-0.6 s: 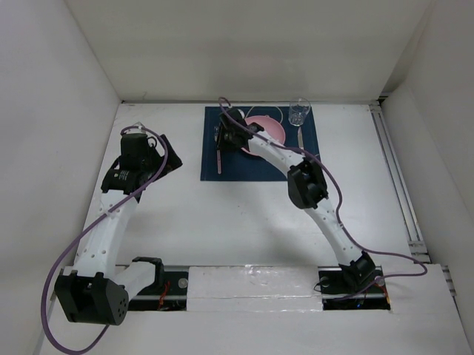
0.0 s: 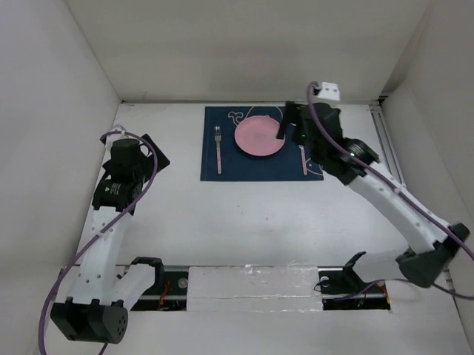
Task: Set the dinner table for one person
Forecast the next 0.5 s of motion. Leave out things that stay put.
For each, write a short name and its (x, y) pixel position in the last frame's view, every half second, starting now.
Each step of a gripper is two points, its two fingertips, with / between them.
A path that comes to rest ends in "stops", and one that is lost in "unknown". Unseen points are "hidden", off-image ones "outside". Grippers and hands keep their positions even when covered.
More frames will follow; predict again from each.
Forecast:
robot's left gripper: (137, 173)/(162, 156) (117, 179)/(141, 158)
robot's right gripper: (281, 122)/(310, 126) (364, 161)/(396, 170)

